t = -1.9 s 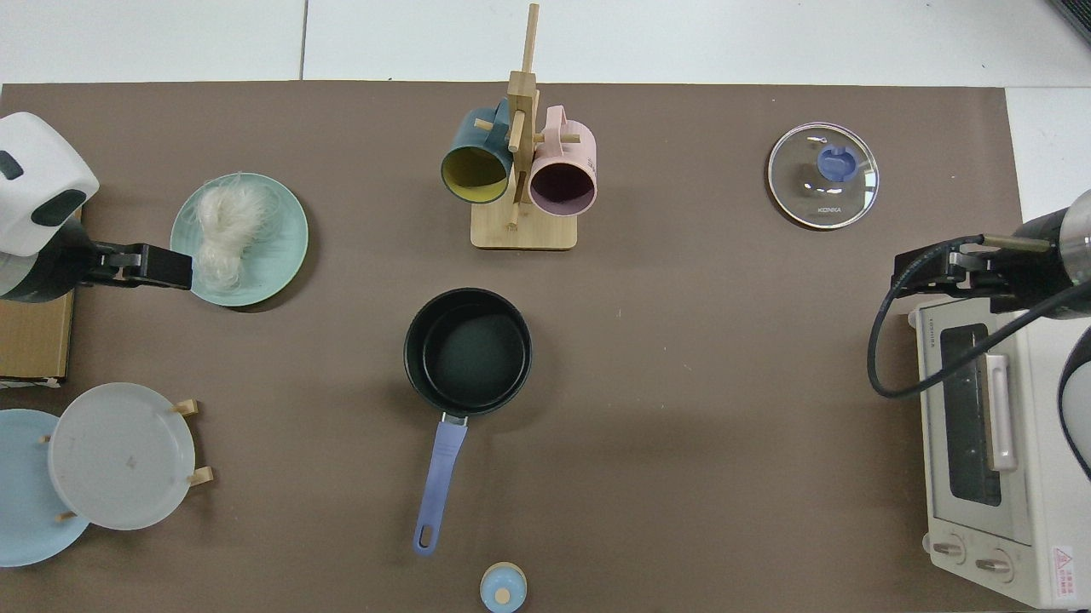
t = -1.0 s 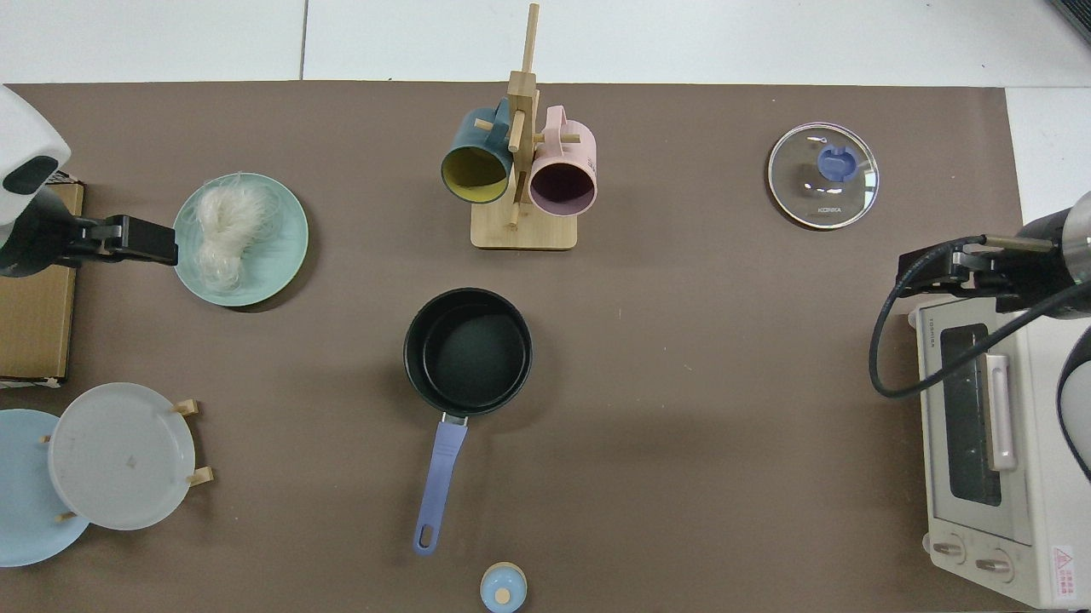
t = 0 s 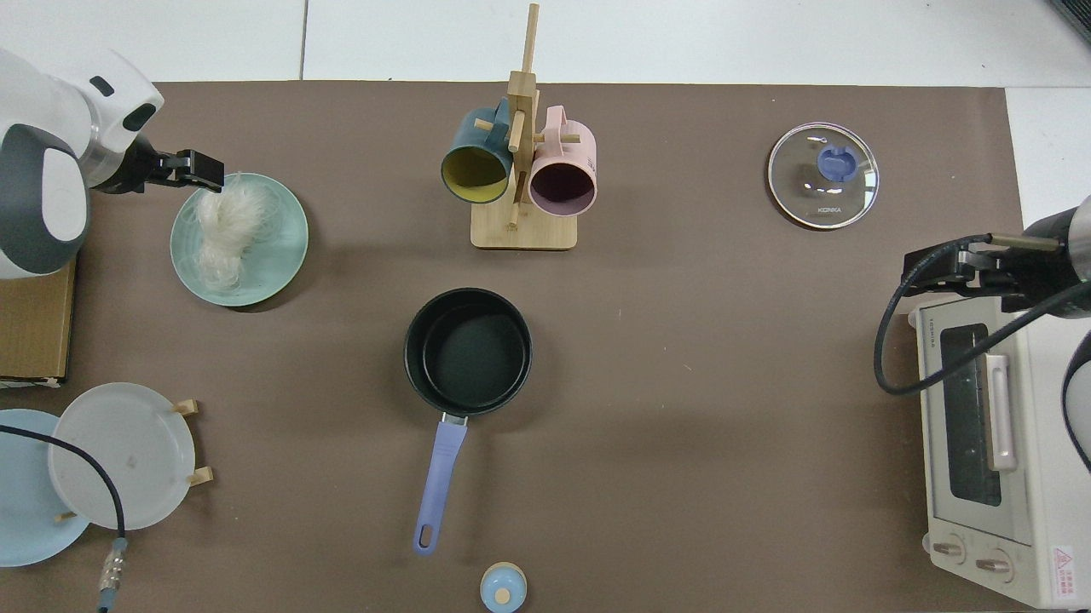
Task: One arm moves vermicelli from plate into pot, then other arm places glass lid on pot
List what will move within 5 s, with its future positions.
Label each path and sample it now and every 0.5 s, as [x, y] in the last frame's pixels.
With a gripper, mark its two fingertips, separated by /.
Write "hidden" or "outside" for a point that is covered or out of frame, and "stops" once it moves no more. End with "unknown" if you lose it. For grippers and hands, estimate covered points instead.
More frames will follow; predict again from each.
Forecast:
white vermicelli bundle: [228, 232] [228, 232] [227, 232] [213, 231] [166, 225] [233, 295] [409, 333] [457, 353] [471, 354] stops
glass lid with blue knob: [823, 175] [823, 175] [823, 175] [823, 175] [823, 175] [823, 175] [823, 175] [823, 175] [823, 175] [822, 170] [774, 197]
robot's left gripper: [216, 185]/[143, 185] [254, 216]/[191, 216] [263, 237]/[214, 238] [241, 230]/[220, 231] [202, 234]/[179, 235] [278, 301]/[255, 303] [427, 329]/[406, 333] [468, 345]/[450, 348] [482, 348]/[459, 351] [468, 323]/[402, 332] [296, 292]/[224, 289]
robot's right gripper: [1007, 302]/[912, 287] [1012, 297]/[916, 282] [1014, 270]/[919, 256] [957, 173]/[877, 165] [916, 144]/[849, 142] [868, 147]/[808, 147] [864, 157]/[805, 157] [868, 156]/[808, 155] [866, 163]/[809, 162] [858, 158]/[817, 157] [848, 156]/[799, 156]

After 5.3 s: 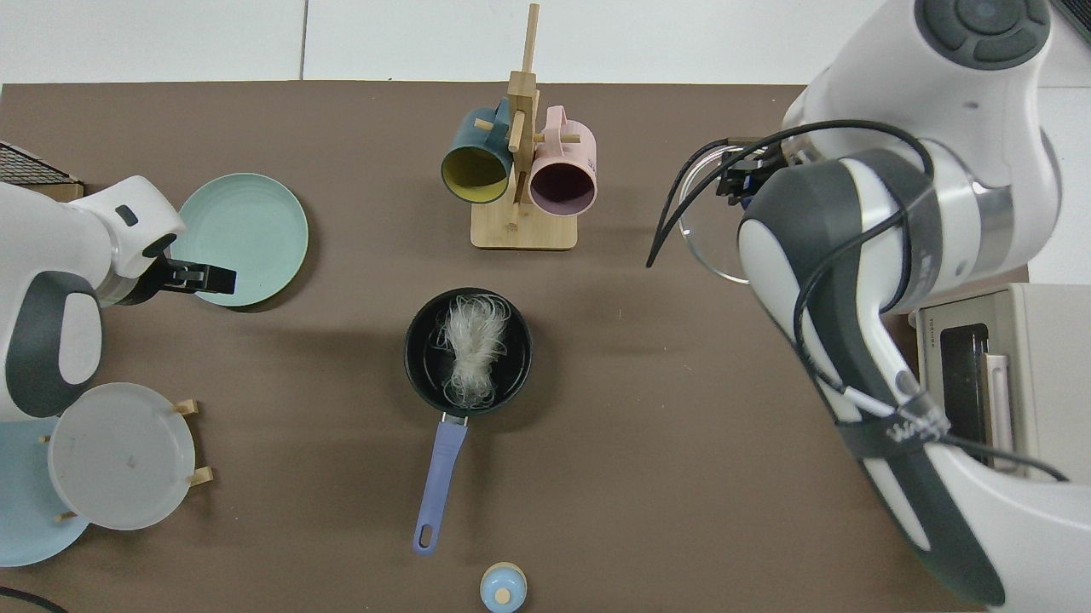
glass lid with blue knob: [747, 213] [675, 275] [487, 347] [469, 351] stops
robot's left gripper: [227, 286]/[153, 280] [150, 281]/[61, 276] [116, 301]/[19, 298] [127, 289]/[32, 288] [136, 283]/[40, 283] stops
robot's right gripper: [791, 200]/[737, 197] [599, 329]/[546, 322] [501, 341]/[454, 335] [485, 341]/[439, 335] [488, 342]/[441, 336] [493, 346]/[446, 341] [505, 337]/[439, 327] [584, 257]/[509, 236] [842, 232]/[744, 216] [985, 267]/[882, 258] [1021, 272]/[920, 264]

